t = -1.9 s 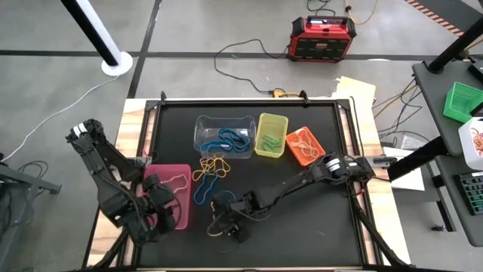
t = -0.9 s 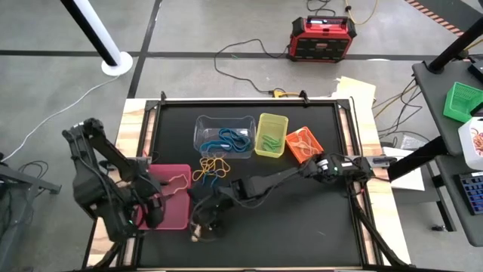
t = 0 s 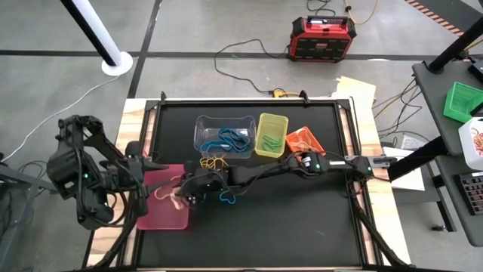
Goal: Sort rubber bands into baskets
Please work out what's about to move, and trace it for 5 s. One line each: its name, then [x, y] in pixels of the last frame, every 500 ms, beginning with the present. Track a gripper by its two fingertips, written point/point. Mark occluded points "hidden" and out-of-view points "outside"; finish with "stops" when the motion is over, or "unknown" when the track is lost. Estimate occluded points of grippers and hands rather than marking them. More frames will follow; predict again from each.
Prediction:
long blue rubber band: [205, 188] [205, 188] [205, 188] [205, 188] [207, 182] [217, 151] [221, 141] [224, 138] stops
left gripper: [169, 167]/[169, 182] [170, 168]/[170, 184] [174, 184]/[176, 199] [179, 186]/[181, 201] [181, 186]/[183, 199] [182, 186]/[185, 199] [193, 178]/[194, 192] [206, 168]/[205, 183] [215, 165]/[213, 180] [214, 165]/[213, 180] [213, 164]/[211, 177]
right gripper: [174, 193]/[175, 197] [174, 182]/[178, 198] [199, 182]/[204, 197] [202, 182]/[206, 194] [207, 178]/[208, 182] [217, 145]/[218, 149] [233, 130]/[233, 138] [250, 119]/[250, 133] [272, 121]/[272, 138] [277, 132]/[279, 148] [277, 134]/[279, 150]

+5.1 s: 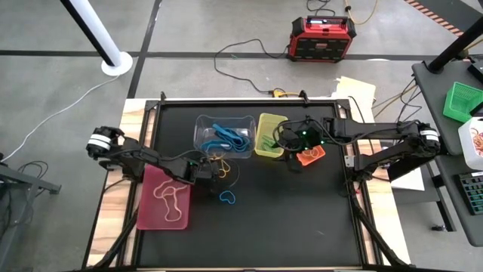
beige rubber band: hidden hidden hidden hidden [303, 144] [294, 143] [272, 142] [250, 140] [219, 158] [191, 169] [175, 180]
left gripper: [213, 163]/[211, 176] [212, 164]/[211, 172] [212, 166]/[211, 169] [213, 164]/[212, 170] [211, 159]/[210, 170] [209, 155]/[208, 167] [202, 149]/[201, 158] [196, 144]/[195, 149] [184, 131]/[183, 134] [178, 125]/[177, 128] [176, 125]/[176, 127]
right gripper: [277, 134]/[278, 150] [277, 134]/[278, 150] [279, 134]/[281, 149] [291, 135]/[293, 149] [299, 138]/[301, 147] [292, 142]/[293, 145] [272, 142]/[273, 146] [252, 143]/[253, 146] [222, 158]/[222, 161] [191, 168]/[192, 171] [176, 175]/[177, 183]

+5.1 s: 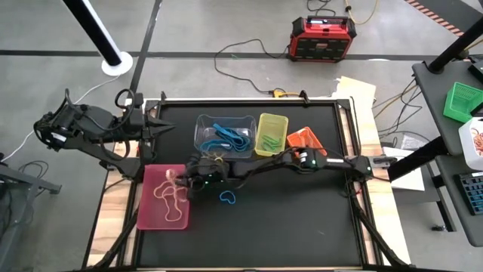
beige rubber band: [306, 147] [306, 147] [306, 147] [306, 147] [306, 147] [306, 147] [263, 144] [211, 174] [181, 190] stops
left gripper: [176, 125]/[176, 127] [176, 125]/[176, 128] [179, 130]/[179, 132] [183, 131]/[183, 133] [183, 131]/[183, 133] [183, 131]/[183, 133] [182, 129]/[182, 131] [175, 125]/[175, 128] [171, 123]/[171, 125] [189, 143]/[188, 150] [205, 158]/[203, 168]
right gripper: [174, 176]/[175, 185] [209, 154]/[211, 167] [272, 140]/[274, 154] [298, 138]/[301, 149] [301, 140]/[304, 147] [302, 143]/[303, 146] [260, 144]/[261, 147] [208, 170]/[209, 173] [177, 182]/[179, 190] [212, 165]/[215, 178] [244, 153]/[247, 167]

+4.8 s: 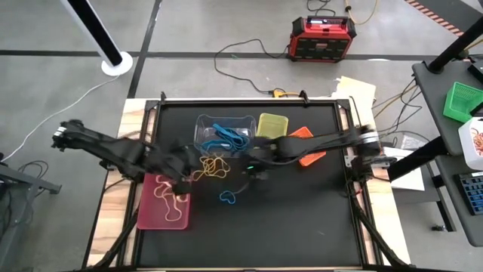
left gripper: [202, 157]/[201, 168] [208, 158]/[206, 170] [214, 160]/[212, 172] [216, 162]/[214, 169] [221, 163]/[219, 168] [220, 164]/[217, 173] [216, 164]/[214, 173] [215, 165]/[214, 170] [219, 164]/[217, 174] [216, 164]/[213, 175] [215, 165]/[214, 169]
right gripper: [238, 153]/[241, 168] [254, 152]/[257, 167] [270, 151]/[273, 166] [276, 151]/[280, 165] [270, 157]/[274, 171] [266, 162]/[270, 176] stops

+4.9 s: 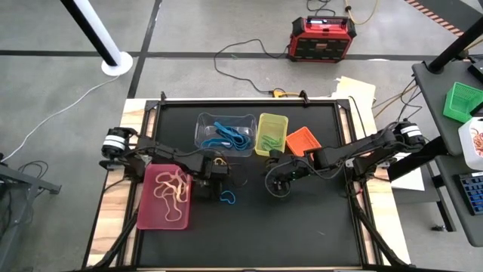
yellow rubber band: [214, 167] [217, 165] [234, 168] [238, 172] [239, 173] hidden hidden hidden hidden hidden [303, 142]
yellow rubber band: hidden [205, 173] [205, 173] [205, 173] [205, 173] [205, 173] hidden hidden hidden hidden [231, 183]
left gripper: [214, 165]/[214, 170] [217, 164]/[216, 167] [231, 165]/[230, 168] [235, 167]/[234, 171] [231, 162]/[229, 175] [218, 160]/[216, 175] [212, 164]/[210, 177] [211, 167]/[210, 176] [210, 169]/[209, 175] [215, 173]/[214, 176] [229, 180]/[228, 183]
right gripper: [265, 165]/[269, 179] [265, 165]/[269, 179] [252, 168]/[255, 182] [242, 171]/[244, 178] [251, 165]/[252, 168] [282, 151]/[283, 154] [300, 144]/[302, 148] [299, 142]/[301, 149] [297, 140]/[300, 150] [287, 145]/[290, 158] [263, 162]/[266, 175]

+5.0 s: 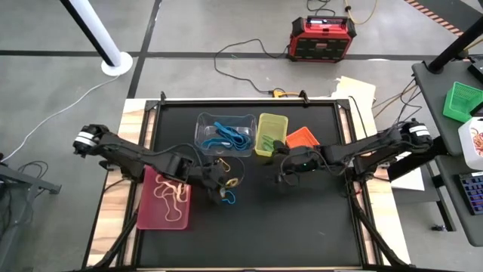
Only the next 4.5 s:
yellow rubber band: [231, 183] [235, 180] [237, 181] hidden hidden hidden hidden hidden hidden [304, 144]
yellow rubber band: [218, 164] [218, 164] [218, 164] [218, 164] hidden hidden hidden hidden [229, 175] [235, 189]
left gripper: [229, 180]/[228, 183] [233, 178]/[232, 181] [233, 172]/[230, 185] [221, 163]/[219, 178] [220, 161]/[217, 175] [220, 158]/[217, 171] [218, 160]/[217, 168] [220, 165]/[219, 168] [226, 169]/[225, 172] [231, 169]/[230, 172]
right gripper: [263, 162]/[266, 175] [240, 172]/[243, 186] [235, 179]/[236, 182] [285, 147]/[285, 150] [304, 143]/[306, 146] [302, 138]/[306, 150] [302, 138]/[306, 150] [298, 138]/[302, 150] [287, 138]/[291, 151] [265, 154]/[268, 168]

